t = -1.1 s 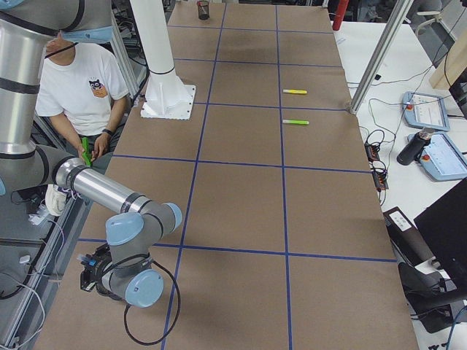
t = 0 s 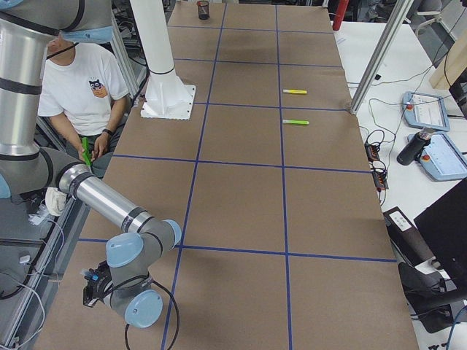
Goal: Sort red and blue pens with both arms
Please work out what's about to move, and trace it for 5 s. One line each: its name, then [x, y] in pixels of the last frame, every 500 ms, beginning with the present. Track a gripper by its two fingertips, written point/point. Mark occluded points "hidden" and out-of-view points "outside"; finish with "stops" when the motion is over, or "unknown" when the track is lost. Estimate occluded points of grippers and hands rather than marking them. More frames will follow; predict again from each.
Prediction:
blue pen: [99, 279] [111, 281] stops
robot's left gripper: [266, 1]/[267, 2] [266, 1]/[267, 2] [266, 1]/[267, 2] [265, 2]/[266, 2] [265, 2]/[266, 2] [265, 2]/[266, 2] [267, 0]/[267, 1] outside outside stops
robot's right gripper: [92, 270]/[88, 276] [102, 264]/[88, 288] [130, 269]/[117, 298] [150, 280]/[142, 311] [174, 290]/[163, 321] [208, 282]/[197, 312] [242, 255]/[237, 282] [260, 236]/[259, 261] [272, 219]/[273, 243] [276, 205]/[277, 228] [273, 201]/[274, 224]

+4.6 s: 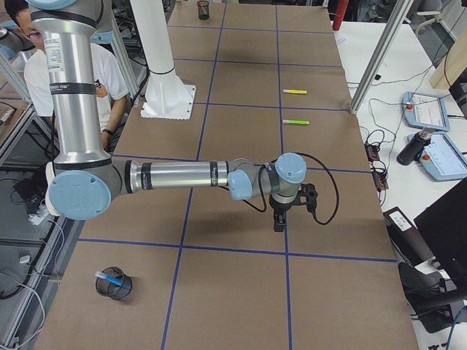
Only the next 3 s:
robot's right gripper: [276, 205]/[277, 227] [273, 199]/[274, 222] [267, 199]/[267, 222] [264, 201]/[264, 224] stops

